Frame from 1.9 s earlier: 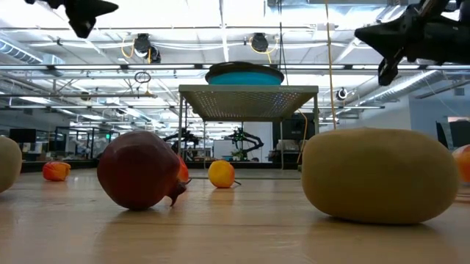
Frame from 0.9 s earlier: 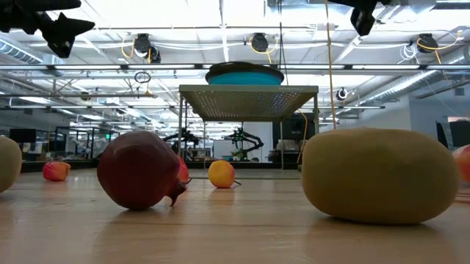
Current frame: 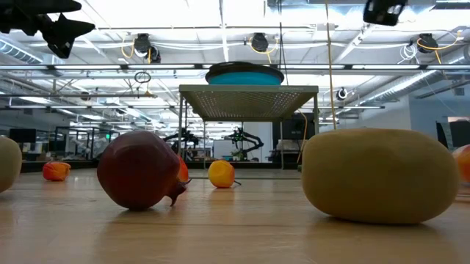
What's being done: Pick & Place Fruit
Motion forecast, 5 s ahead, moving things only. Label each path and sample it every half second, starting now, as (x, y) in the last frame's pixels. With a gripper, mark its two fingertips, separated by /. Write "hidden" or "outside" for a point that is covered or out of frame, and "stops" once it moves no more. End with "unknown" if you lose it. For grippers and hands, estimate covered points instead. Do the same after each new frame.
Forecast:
robot's right gripper: (379, 15)/(379, 15) (453, 22)/(453, 22) outside outside outside outside outside outside outside outside outside

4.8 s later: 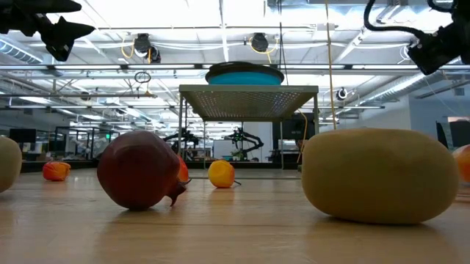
red-orange mango: (467, 163) (467, 163) (467, 163) (467, 163) (467, 163) (468, 163) (469, 161) (438, 99) (378, 33) hidden (354, 0)
robot's right gripper: outside outside outside outside outside outside outside (416, 101)/(433, 124) (354, 23)/(359, 54) outside outside

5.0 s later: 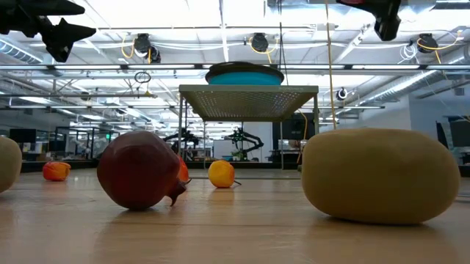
red-orange mango: (354, 0) (354, 1) (352, 1) (346, 0) (327, 1) (300, 5) (277, 10) (275, 17) (265, 29) (255, 46) (252, 59)
robot's right gripper: outside outside outside outside outside outside/(292, 10) (263, 5)/(270, 17) (265, 12)/(271, 24) (254, 28)/(259, 40) (242, 48)/(248, 59) (243, 55)/(249, 65)

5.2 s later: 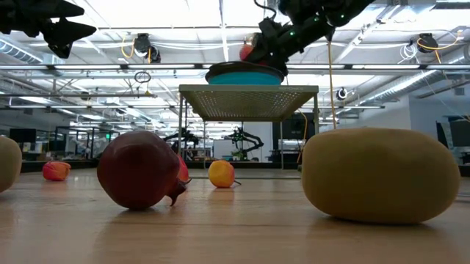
robot's left gripper: (97, 30)/(84, 13) (97, 31)/(84, 12) (97, 31)/(84, 12) (97, 31)/(84, 12) (97, 31)/(84, 12) (97, 31)/(84, 12) (97, 31)/(84, 12) (96, 31)/(84, 11) (96, 31)/(84, 11) (98, 21)/outside (98, 17)/outside
robot's right gripper: (241, 63)/(247, 73) (238, 70)/(244, 79) (238, 73)/(244, 82) (237, 72)/(244, 82) (237, 72)/(244, 83) (236, 72)/(244, 82) (236, 45)/(241, 56) (244, 28)/(245, 33) (265, 7)/(265, 7) (299, 5)/(299, 5) (324, 16)/(324, 16)

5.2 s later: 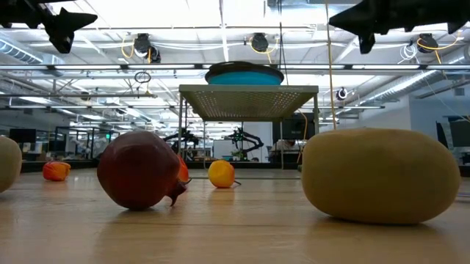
robot's left gripper: (98, 17)/outside (99, 19)/outside (99, 19)/outside (112, 40)/(106, 20) (117, 69)/(113, 47) (114, 80)/(112, 56) (105, 53)/(102, 28) (66, 40)/(62, 7) (3, 37)/(21, 4) outside outside
robot's right gripper: (330, 20)/(330, 20) (339, 31)/(339, 31) (342, 60)/(342, 60) (344, 83)/(344, 83) (345, 88)/(345, 88) (345, 88)/(345, 88) (345, 93)/(345, 93) stops

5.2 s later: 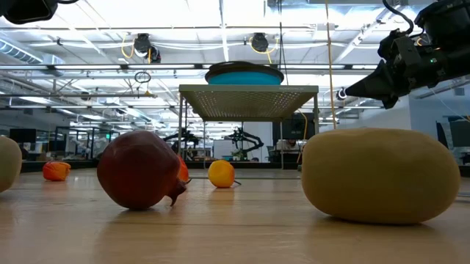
robot's left gripper: outside outside/(12, 20) outside/(14, 35) outside/(35, 64) outside/(41, 78) outside/(49, 85) outside/(27, 104) outside/(21, 144) outside/(23, 177) outside/(32, 182) outside/(23, 182)

